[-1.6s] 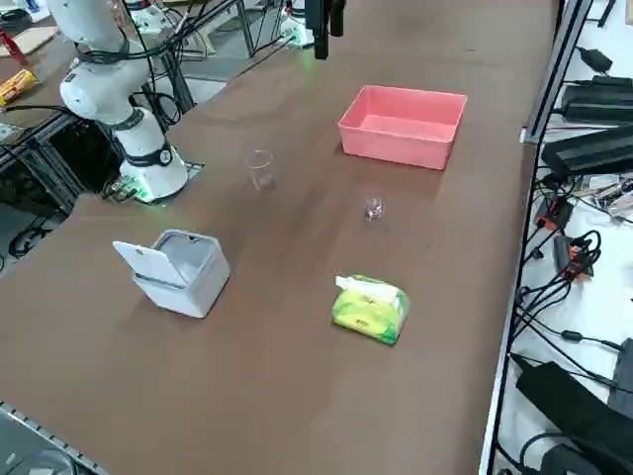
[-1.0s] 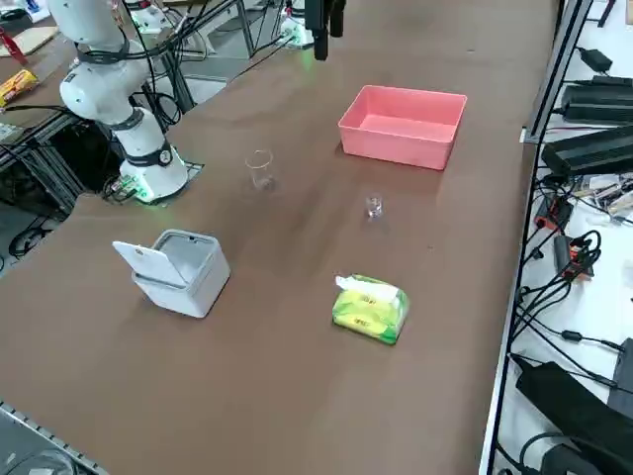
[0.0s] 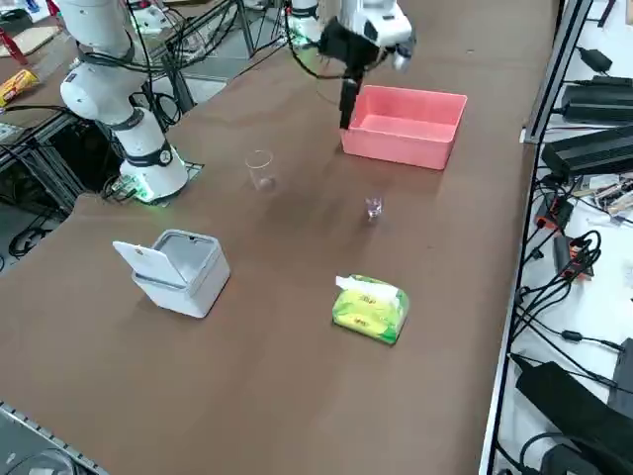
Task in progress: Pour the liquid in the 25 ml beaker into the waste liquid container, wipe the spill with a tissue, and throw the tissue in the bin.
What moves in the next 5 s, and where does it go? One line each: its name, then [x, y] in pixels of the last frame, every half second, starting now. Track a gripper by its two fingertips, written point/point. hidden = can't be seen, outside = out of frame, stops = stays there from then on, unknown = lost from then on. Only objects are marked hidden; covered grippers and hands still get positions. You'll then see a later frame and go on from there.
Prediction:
gripper: [344, 127]/[351, 103] [367, 154]/[360, 129] [379, 153]/[360, 128] [382, 158]/[354, 136] [373, 175]/[344, 156] [369, 197]/[339, 180] [376, 206]/[346, 190] [380, 214]/[349, 201] [385, 212]/[353, 200] [389, 213]/[357, 202] [390, 215]/[358, 204]

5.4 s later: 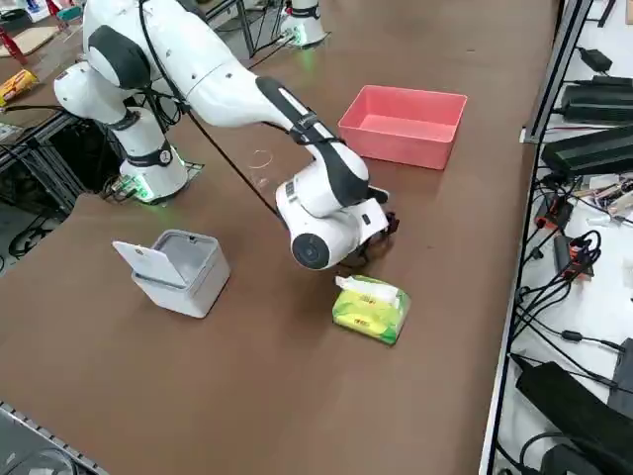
gripper: [392, 216]/[361, 205] [393, 216]/[362, 205] [396, 210]/[365, 200] [396, 210]/[365, 200] [395, 212]/[364, 202] [395, 210]/[364, 200] [395, 210]/[364, 200] [394, 209]/[367, 200] [390, 206]/[373, 201] [391, 204]/[376, 199] [402, 190]/[386, 186]

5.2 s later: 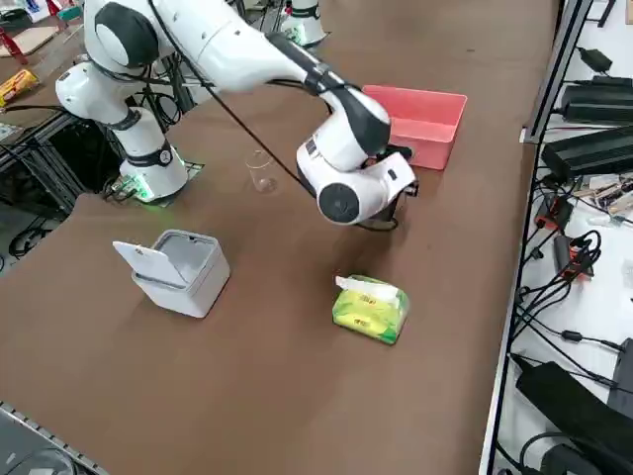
small glass beaker: hidden hidden hidden hidden [408, 114] [406, 110] [403, 106] [400, 101] [397, 96] [397, 92] [397, 88]
gripper: [408, 182]/[391, 178] [416, 161]/[398, 159] [420, 137]/[402, 134] [422, 120]/[405, 117] [417, 121]/[401, 117] [414, 124]/[398, 121] [411, 118]/[395, 114] [410, 106]/[394, 104] [406, 105]/[390, 103] [405, 104]/[389, 102] [406, 96]/[389, 96]

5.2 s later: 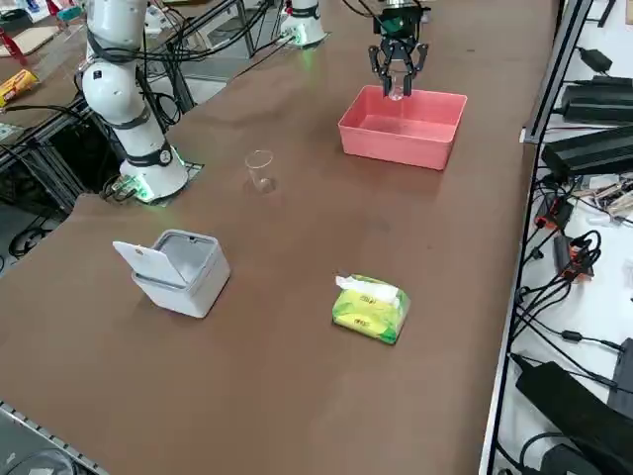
gripper: [407, 96]/[390, 96] [407, 94]/[390, 95] [402, 91]/[386, 93] [397, 99]/[381, 101] [397, 99]/[381, 102] [397, 99]/[381, 102] [399, 98]/[383, 100] [404, 97]/[389, 97] [408, 102]/[394, 97] [412, 122]/[397, 113] [402, 143]/[387, 135]

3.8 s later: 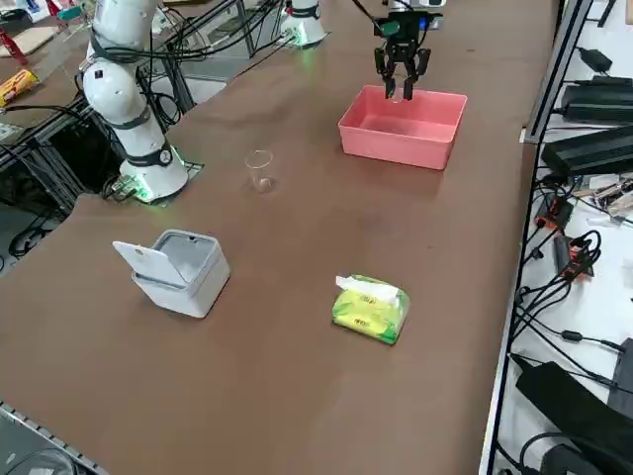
gripper: [407, 100]/[392, 98] [411, 108]/[397, 100] [408, 136]/[392, 127] [397, 151]/[381, 143] [389, 175]/[372, 169] [382, 202]/[365, 197] [382, 206]/[366, 201] [382, 209]/[364, 203] [383, 213]/[360, 206] [384, 214]/[358, 206] [387, 216]/[355, 206]

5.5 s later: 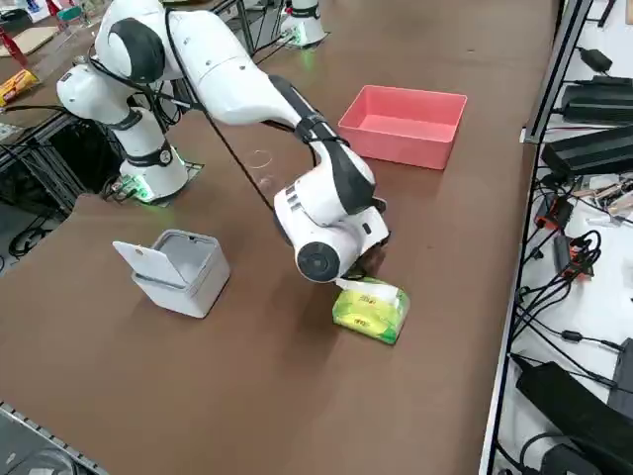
gripper: [379, 228]/[346, 218] [372, 237]/[337, 223] [381, 225]/[347, 203] [391, 236]/[366, 207] [396, 265]/[378, 234] [387, 282]/[379, 250] [380, 288]/[374, 258] [371, 296]/[367, 266] [365, 301]/[363, 276] [364, 299]/[363, 282] [363, 297]/[362, 285]

